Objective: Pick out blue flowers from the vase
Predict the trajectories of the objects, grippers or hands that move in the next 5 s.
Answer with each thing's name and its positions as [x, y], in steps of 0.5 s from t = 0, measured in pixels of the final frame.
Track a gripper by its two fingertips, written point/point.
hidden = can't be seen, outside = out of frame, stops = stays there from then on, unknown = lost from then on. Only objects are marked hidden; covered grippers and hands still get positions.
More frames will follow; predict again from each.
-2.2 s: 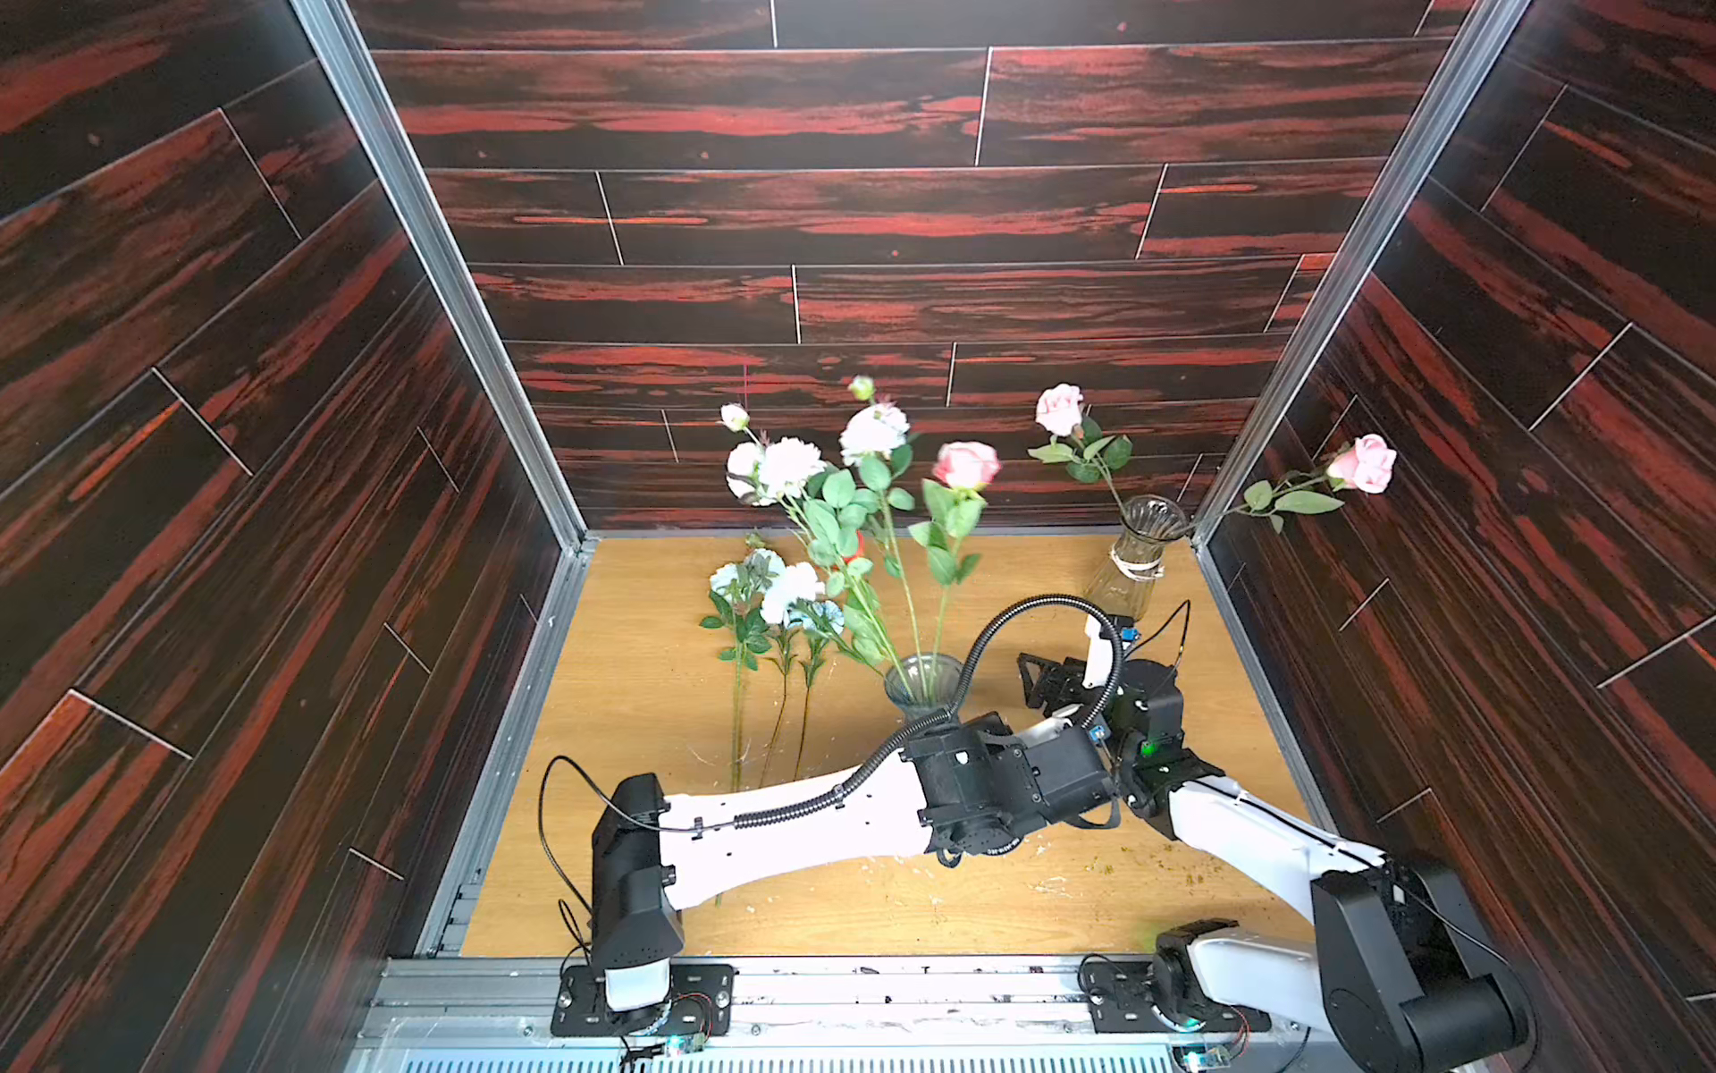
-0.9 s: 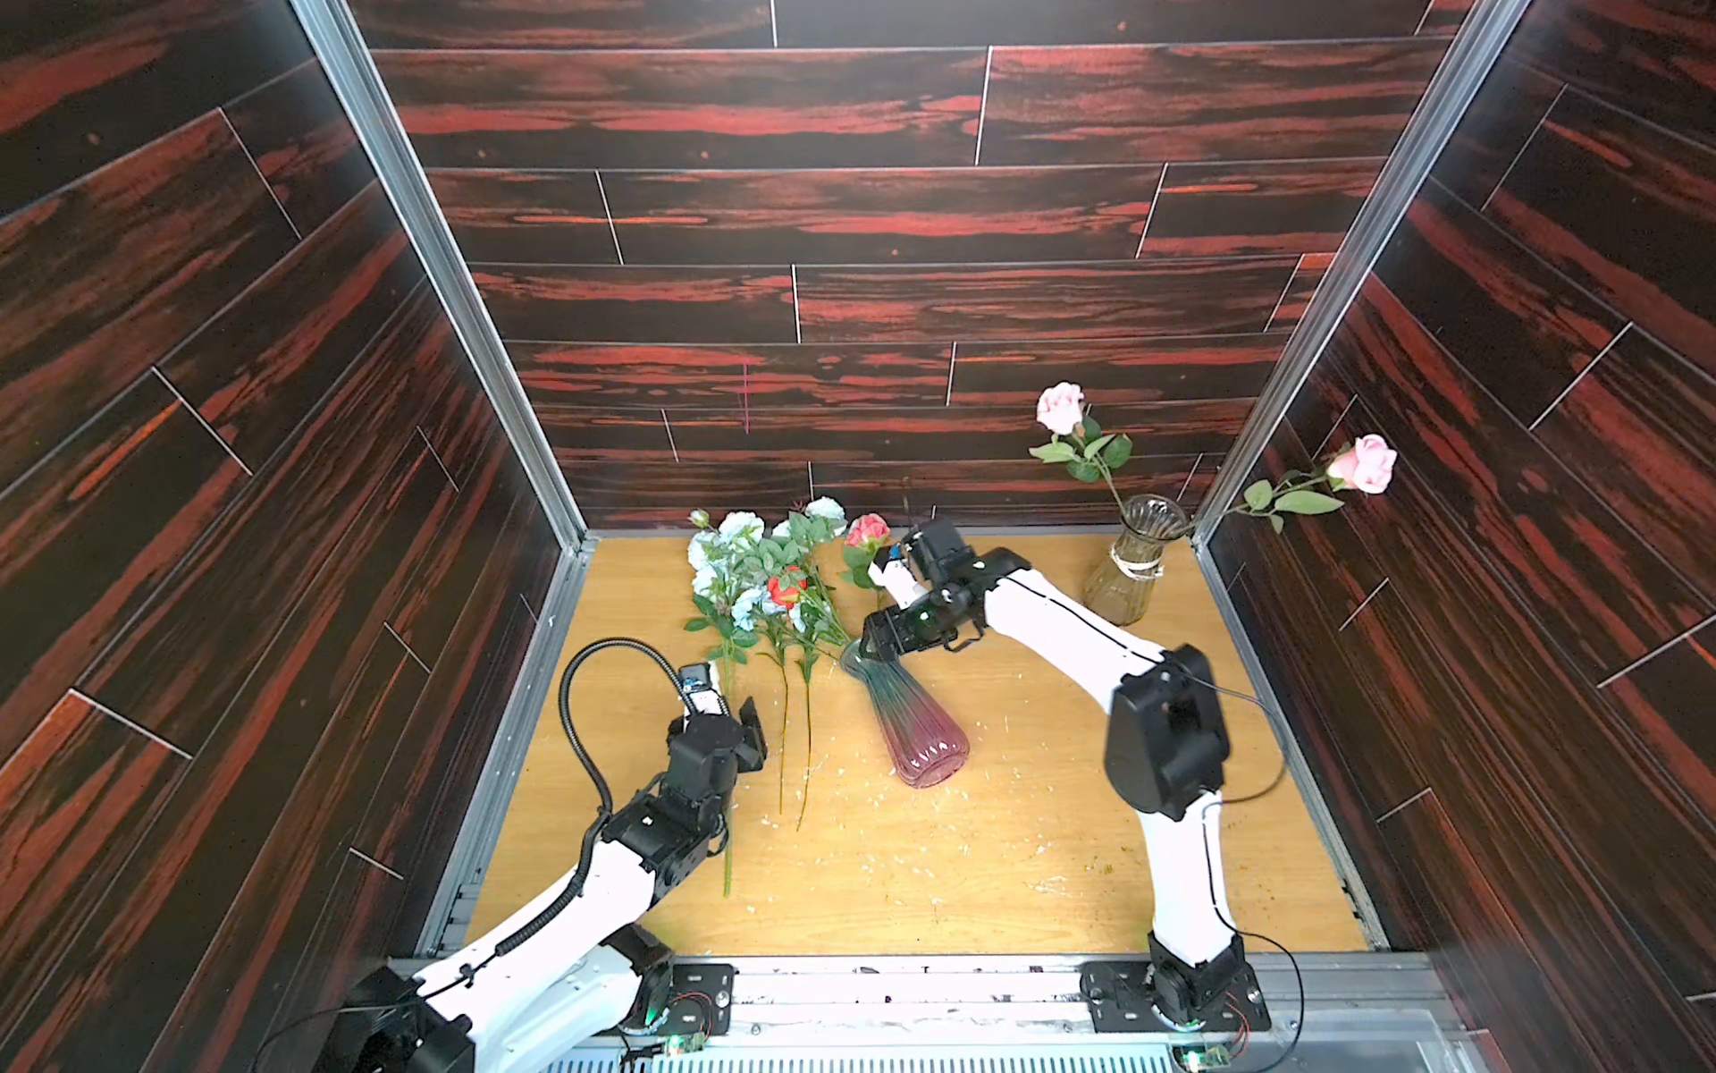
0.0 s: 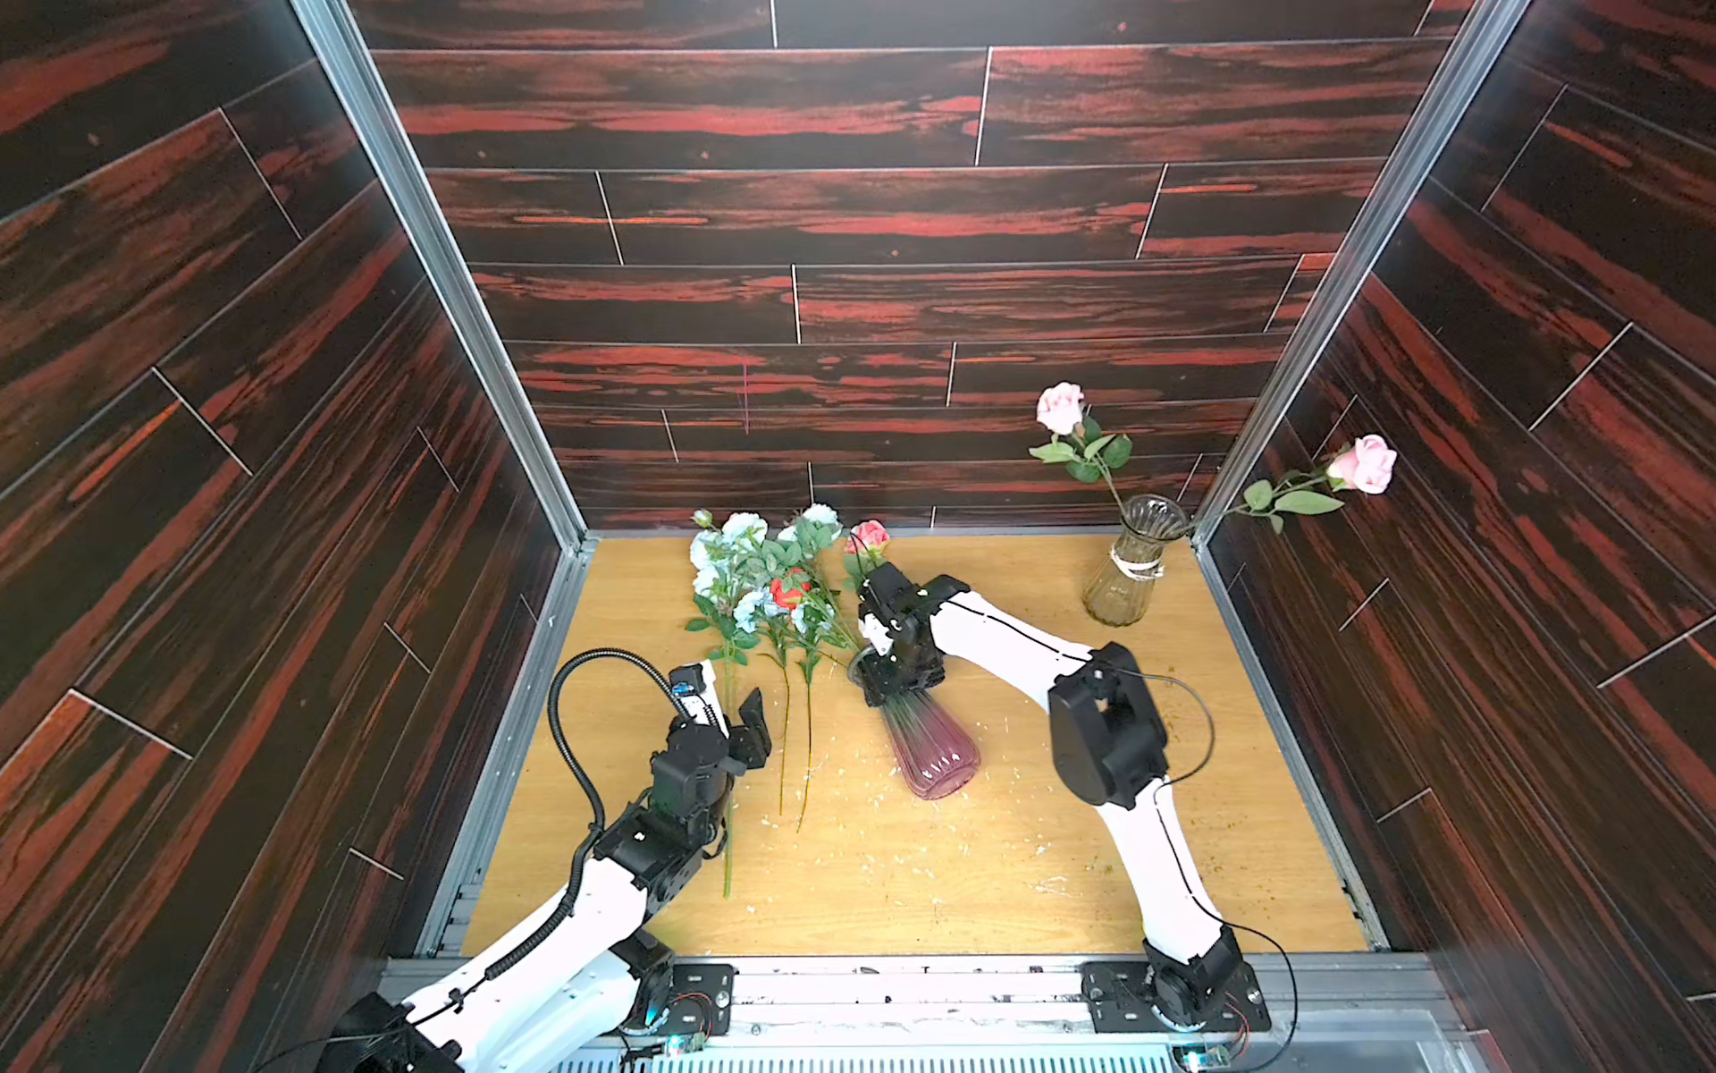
purple glass vase: [920, 730] [933, 735] [904, 708] [904, 708] [904, 703] [900, 698] [896, 692] [903, 694] [899, 686] [933, 701] [960, 702]
light blue carnation: [823, 649] [826, 652] [815, 641] [815, 641] [816, 634] [818, 621] [820, 609] [832, 595] [849, 582] [879, 596] [904, 600]
pale blue peony stem: [786, 609] [788, 612] [780, 604] [780, 604] [784, 597] [786, 587] [788, 577] [810, 548] [845, 529] [872, 518] [887, 507]
white-pink peony stem: [842, 598] [845, 601] [837, 593] [837, 593] [836, 591] [835, 588] [834, 585] [846, 563] [876, 500] [902, 512] [923, 494]
deep pink rose: [888, 614] [893, 622] [877, 612] [877, 612] [876, 609] [875, 602] [874, 596] [891, 584] [895, 552] [920, 557] [924, 538]
red-orange rose: [839, 644] [842, 644] [828, 636] [828, 636] [831, 628] [831, 621] [831, 614] [845, 598] [889, 567] [932, 568] [953, 564]
robot's left gripper: [715, 699]/[758, 693] [719, 700]/[761, 695] [760, 639]/[795, 624] [785, 637]/[815, 617] [806, 636]/[840, 607] [833, 619]/[863, 593] [851, 604]/[855, 601] [867, 589]/[873, 586] [898, 591]/[911, 590] [917, 633]/[938, 636] [925, 642]/[974, 658]
robot's right gripper: [871, 701]/[909, 687] [884, 697]/[921, 686] [856, 674]/[892, 663] [856, 672]/[891, 662] [858, 655]/[894, 648] [855, 653]/[891, 647] [853, 652]/[889, 645] [865, 647]/[901, 640] [872, 643]/[913, 632] [900, 666]/[944, 651] [929, 668]/[977, 654]

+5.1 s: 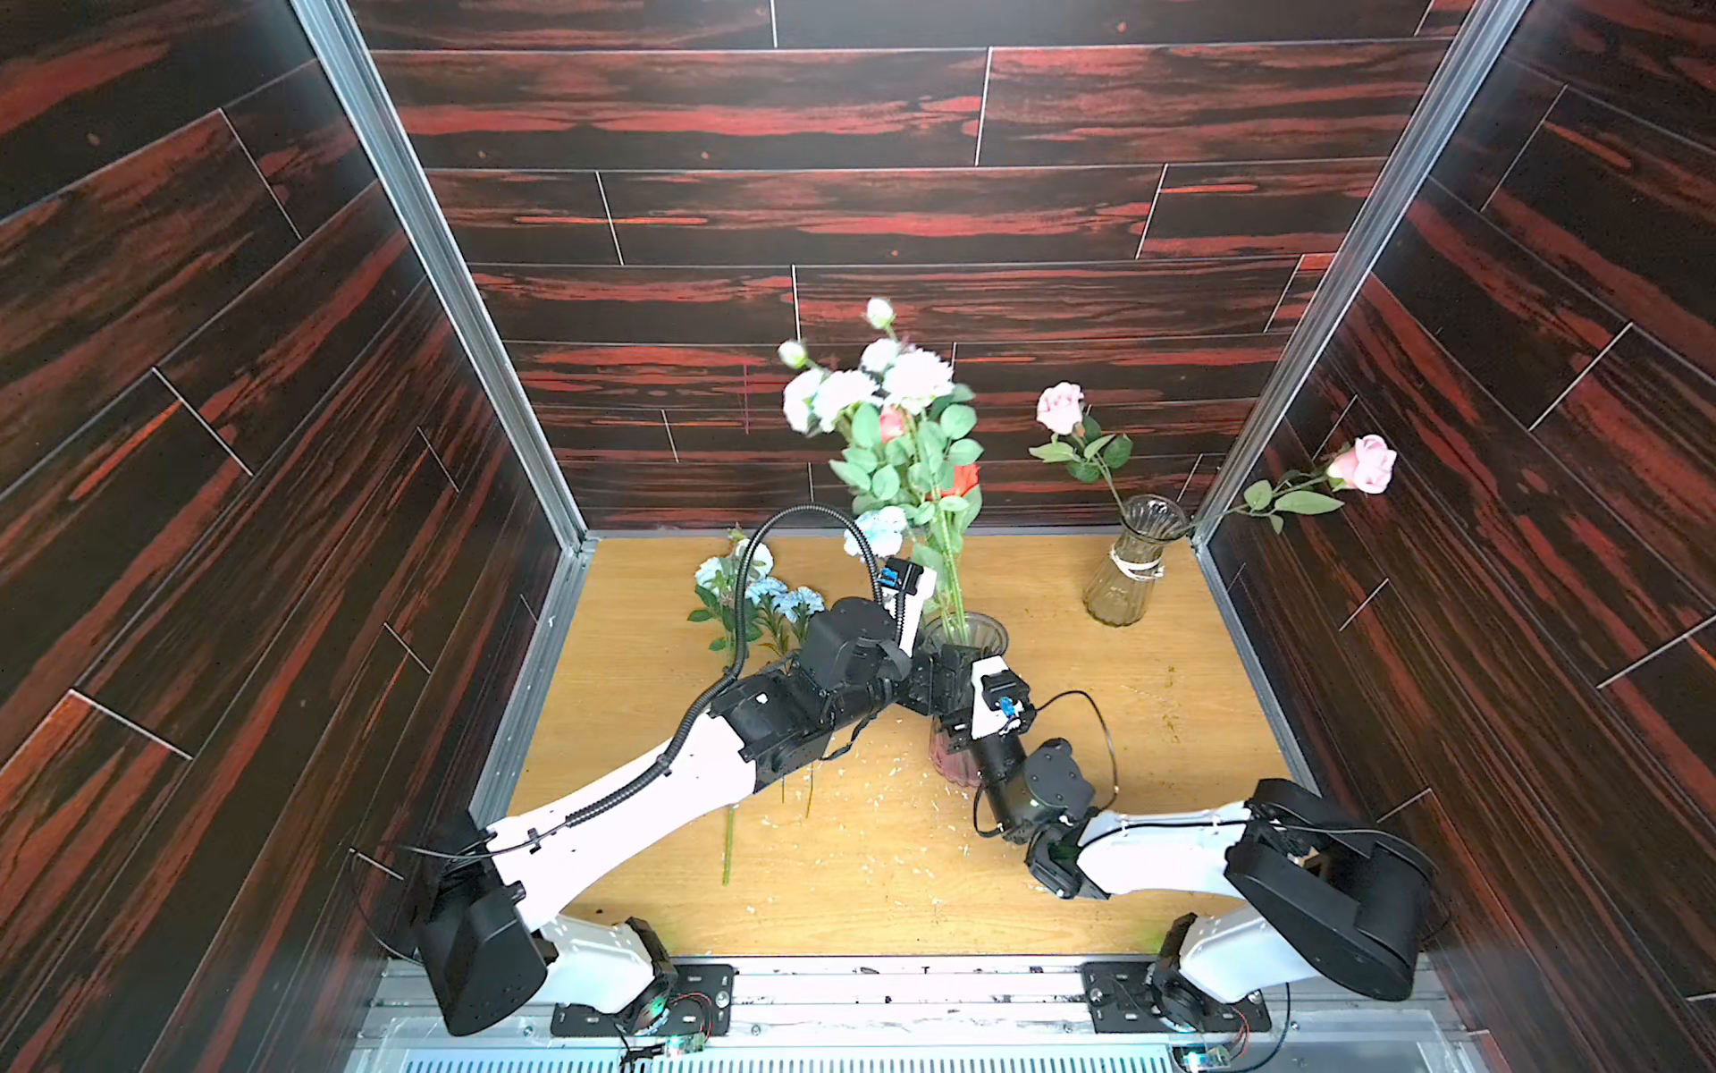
purple glass vase: [965, 703] [971, 698] [973, 700] [973, 699] [973, 695] [944, 711] [936, 706] stops
pale blue peony stem: [890, 504] [962, 476] [960, 483] [958, 483] [949, 486] [973, 504] [960, 503] stops
robot's left gripper: [928, 639]/[981, 658] [894, 636]/[956, 653] [917, 610]/[964, 610] [946, 643]/[954, 642] [939, 643]/[945, 643] [916, 657]/[922, 658] [897, 653]/[909, 654] [876, 656]/[914, 662] [841, 624]/[889, 633] [839, 648]/[882, 656] [784, 662]/[824, 661]
robot's right gripper: [934, 664]/[983, 651] [945, 660]/[995, 648] [944, 664]/[994, 652] [944, 666]/[994, 652] [940, 670]/[991, 654] [935, 702]/[998, 676] [975, 684]/[1043, 666] [984, 683]/[1053, 667] [976, 654]/[1034, 635] [923, 674]/[952, 652] [914, 667]/[927, 658]

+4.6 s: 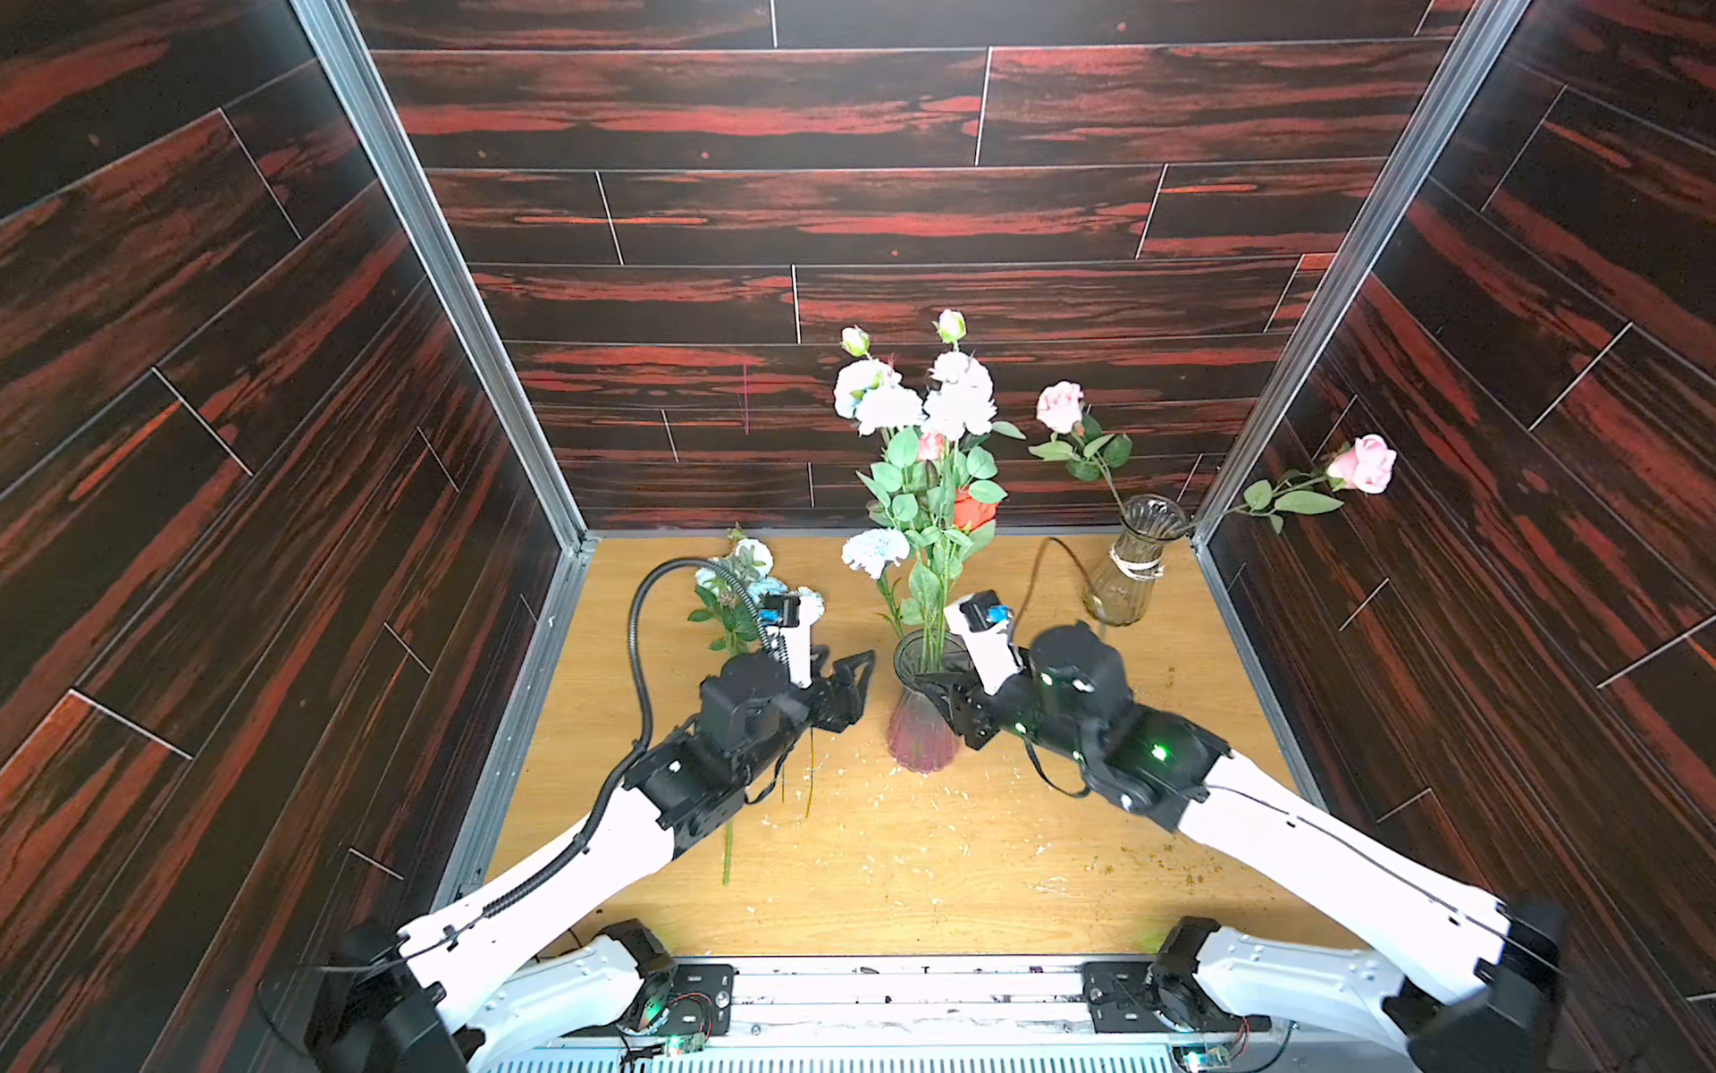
light blue carnation: [898, 620] [899, 618] [900, 616] [902, 612] [918, 596] [933, 555] [927, 538] [915, 544] [917, 542] [807, 573] [670, 612]
pale blue peony stem: [949, 502] [953, 504] [957, 506] [969, 508] [982, 511] stops
white-pink peony stem: [904, 507] [908, 506] [912, 505] [924, 504] [936, 506] stops
robot's left gripper: [828, 649]/[871, 656] [788, 658]/[828, 657] [833, 623]/[872, 626] [860, 616]/[896, 623] [859, 620]/[894, 627] [826, 611]/[877, 629] [859, 594]/[896, 631] [890, 605]/[909, 627] [904, 627]/[904, 628] [796, 635]/[798, 636] [675, 662]/[677, 662]
robot's right gripper: [917, 678]/[941, 660] [909, 659]/[921, 652] [904, 661]/[916, 654] [900, 652]/[908, 648] [911, 648]/[912, 648] [917, 604]/[918, 604] [905, 584]/[906, 583] [901, 605]/[901, 604] [901, 606]/[901, 605] [925, 676]/[943, 639] [990, 684]/[1019, 636]

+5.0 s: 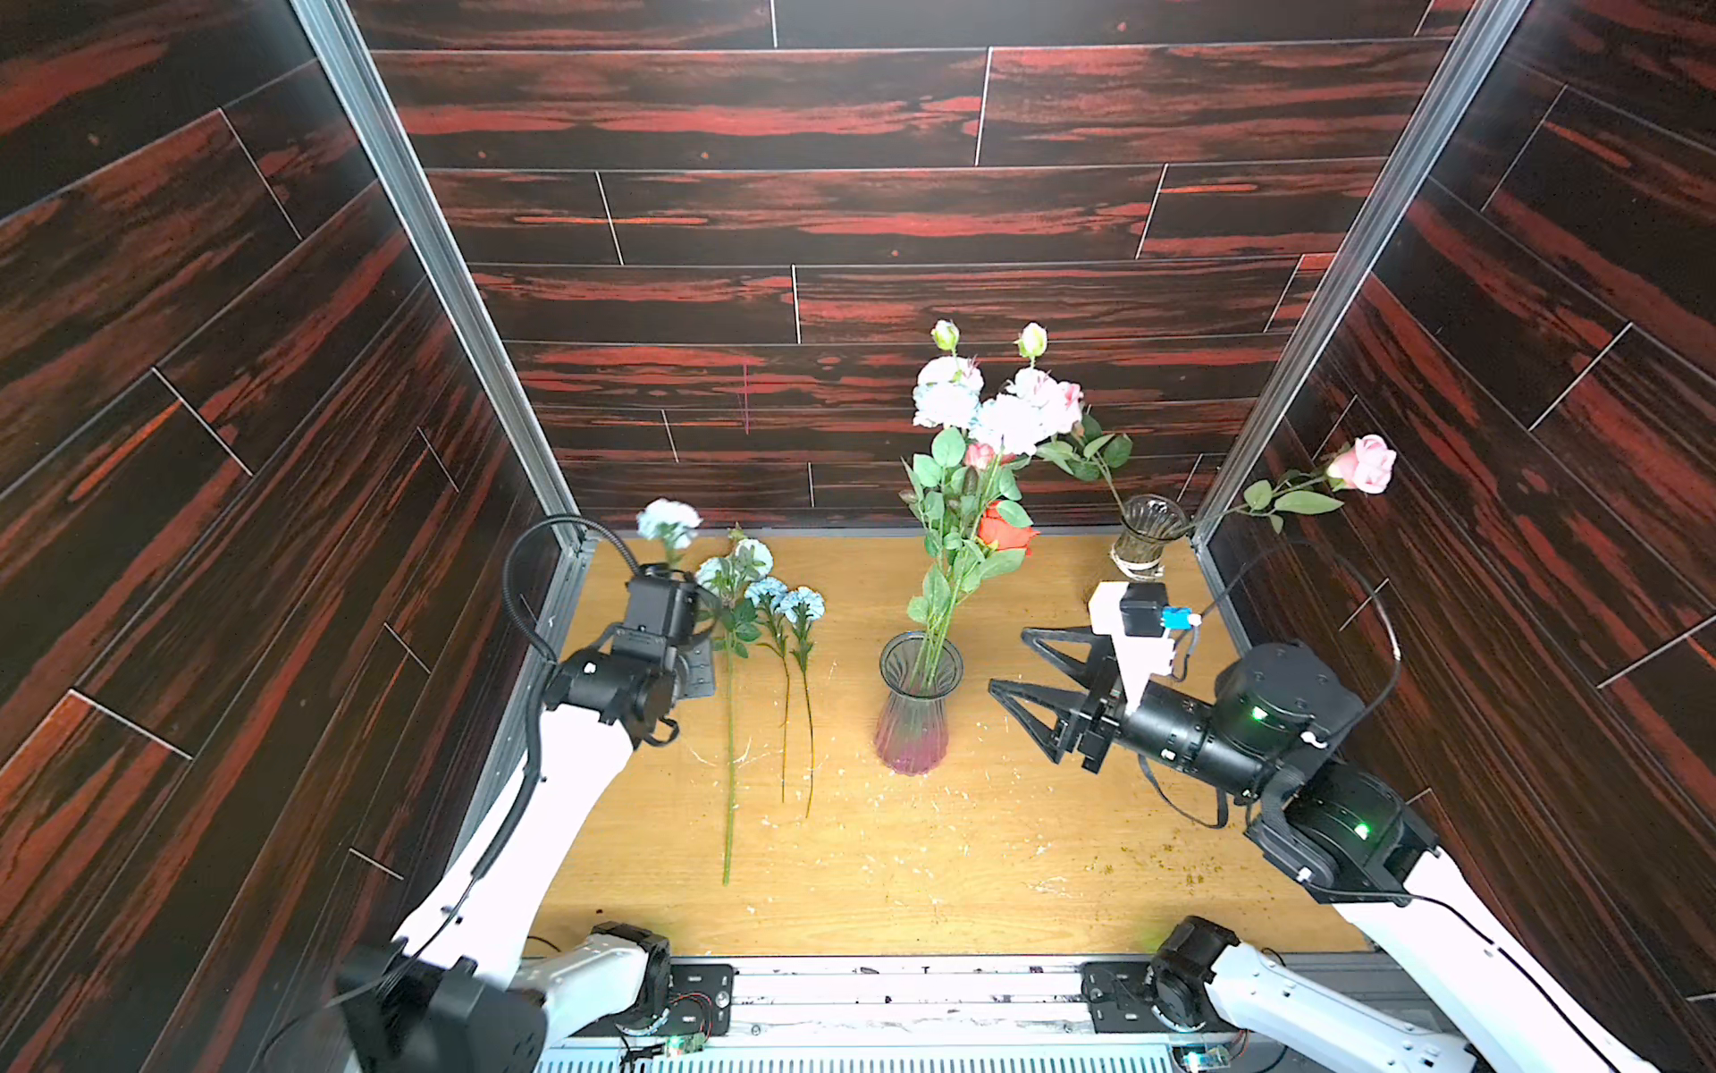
light blue carnation: [670, 612] [679, 672] [695, 681] stops
robot's left gripper: [675, 662]/[677, 662] [677, 694]/[679, 694] [698, 698]/[699, 698] [709, 636]/[748, 634] [758, 663]/[798, 663] [780, 636]/[818, 640] [792, 637]/[831, 643] [798, 639]/[837, 646] stops
robot's right gripper: [990, 684]/[1019, 636] [998, 687]/[1029, 638] [1002, 689]/[1033, 638] [987, 652]/[1026, 621] [970, 636]/[994, 626] [946, 618]/[961, 612] [950, 603]/[964, 598] [945, 598]/[960, 593] [946, 588]/[950, 587] stops

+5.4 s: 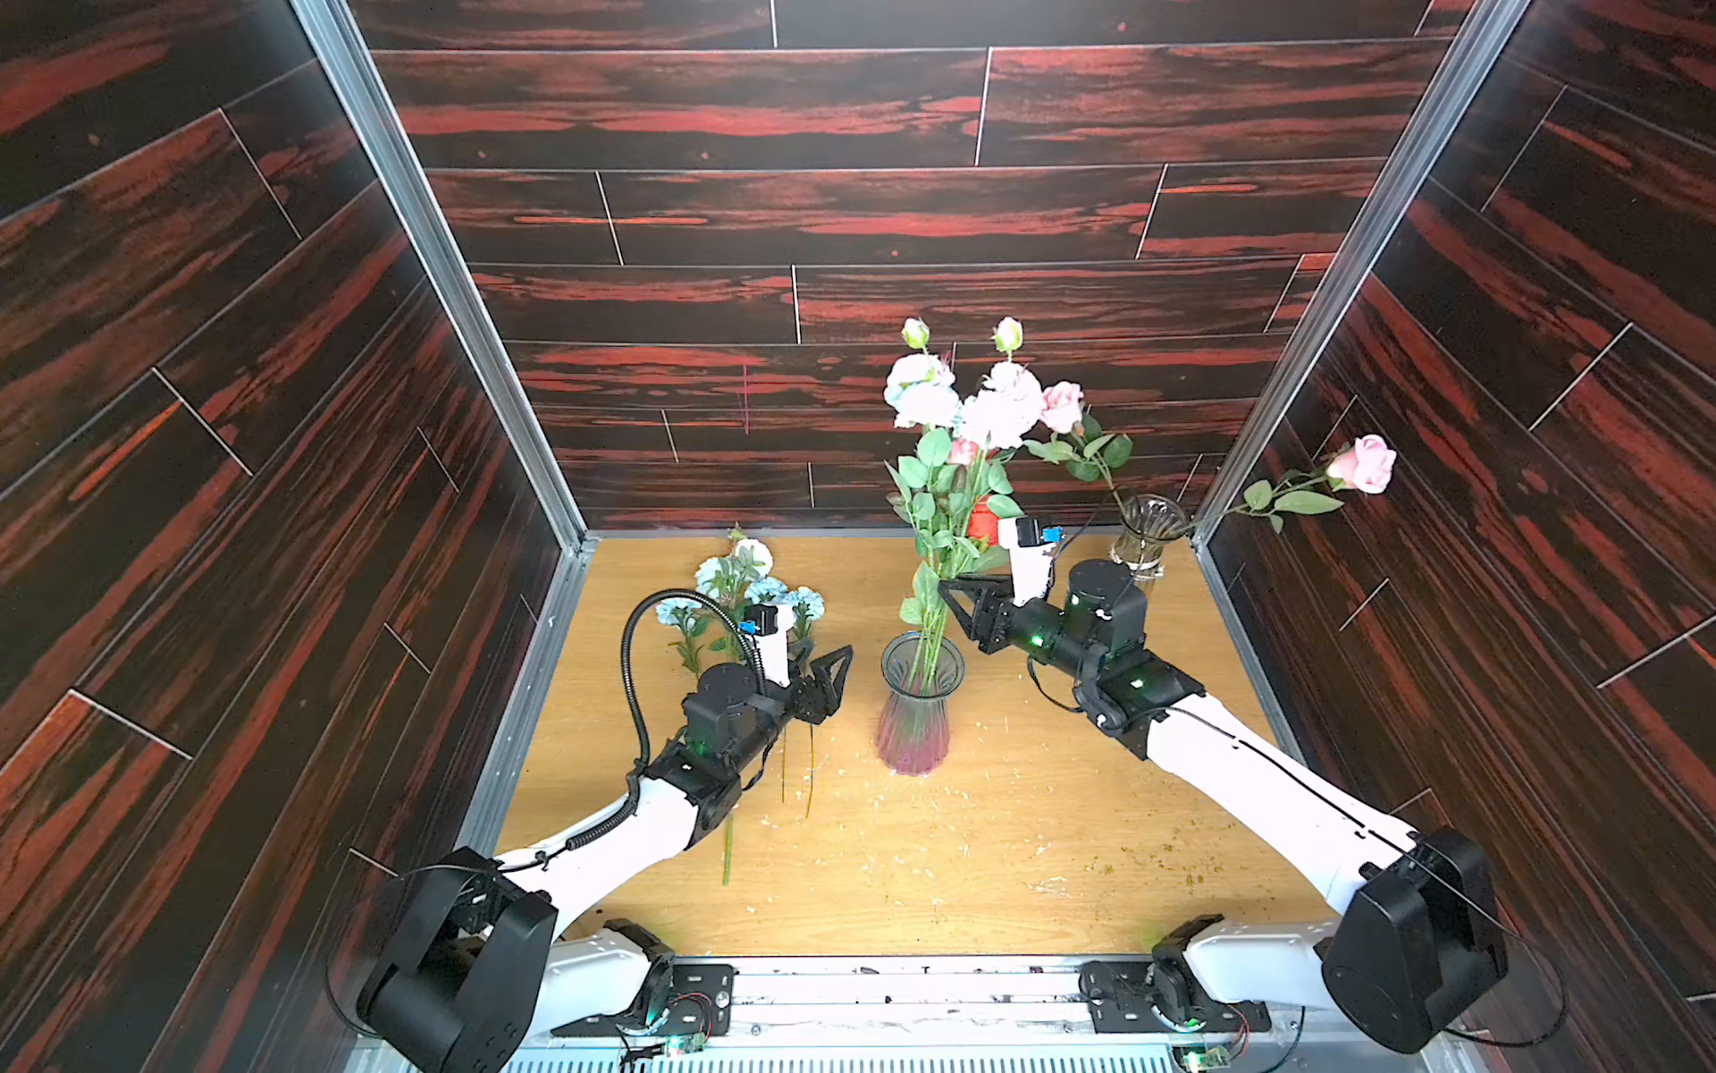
pale blue peony stem: [968, 507] [963, 506] [961, 491] [1004, 423] [1023, 354] [951, 392] [904, 451] [883, 474] [875, 474] [869, 472] [837, 509]
robot's left gripper: [814, 643]/[851, 651] [821, 645]/[858, 654] [821, 644]/[858, 654] [818, 646]/[855, 656] [784, 628]/[830, 635] [761, 612]/[819, 631] [833, 601]/[871, 642] [872, 612]/[893, 649] [887, 606]/[899, 629] [894, 610]/[897, 617] [875, 621]/[877, 623]
robot's right gripper: [941, 584]/[959, 579] [936, 579]/[943, 576] [926, 586]/[929, 585] [957, 553]/[959, 551] [978, 458]/[981, 456] [921, 523]/[922, 520] [900, 562]/[900, 559] [886, 573]/[886, 571] [873, 575]/[872, 573] [869, 573]/[868, 570] [877, 584]/[879, 555]

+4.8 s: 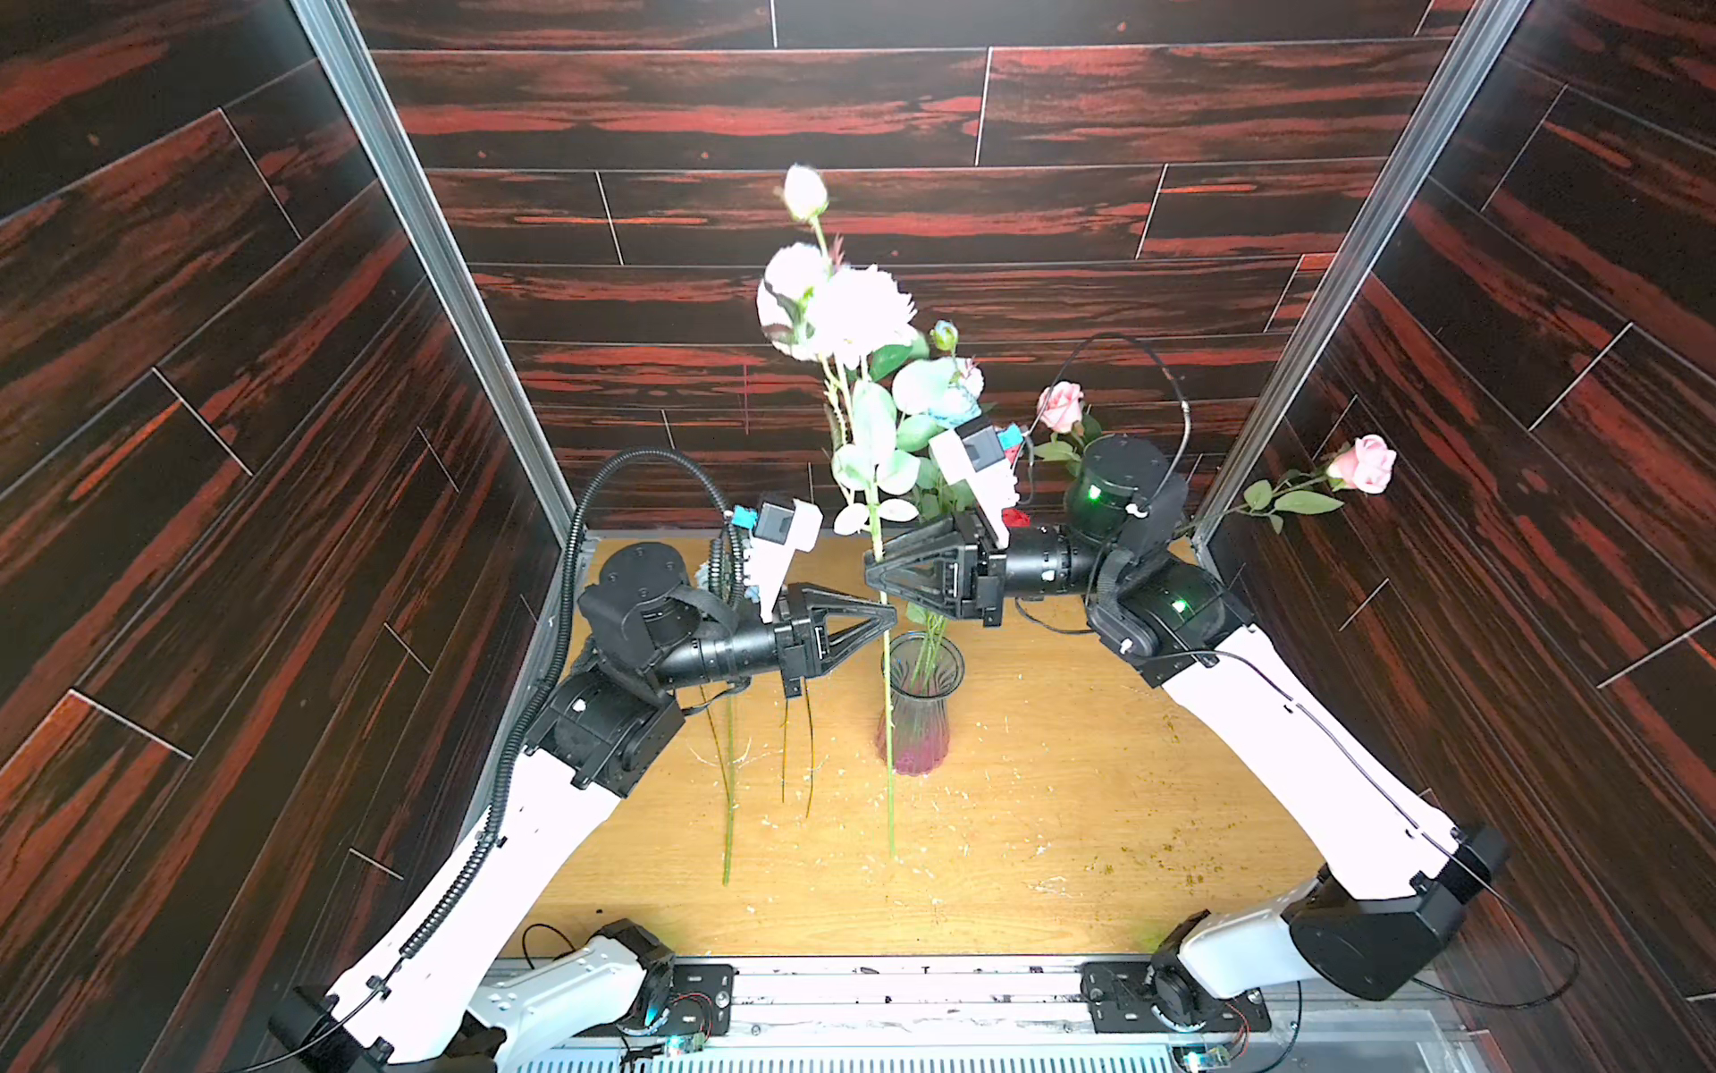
pale blue peony stem: [866, 491] [793, 535] [719, 578] [643, 619] [615, 662] [629, 673] [650, 675] stops
robot's left gripper: [893, 613]/[894, 615] [818, 630]/[820, 631] [704, 643]/[707, 643] [635, 657]/[639, 657] [630, 670]/[633, 670] [640, 667]/[643, 667] [664, 676]/[667, 676] [651, 673]/[688, 672] [696, 581]/[748, 584] [776, 611]/[825, 616] [785, 629]/[831, 636]
robot's right gripper: [867, 574]/[866, 560] [952, 604]/[963, 556] [1020, 596]/[1062, 551] [1087, 607]/[1151, 563] [1085, 605]/[1151, 561] [1085, 605]/[1150, 561] [1077, 604]/[1143, 560] [1071, 604]/[1135, 560] [1055, 602]/[1117, 558] [969, 578]/[1007, 554] [922, 564]/[938, 557]

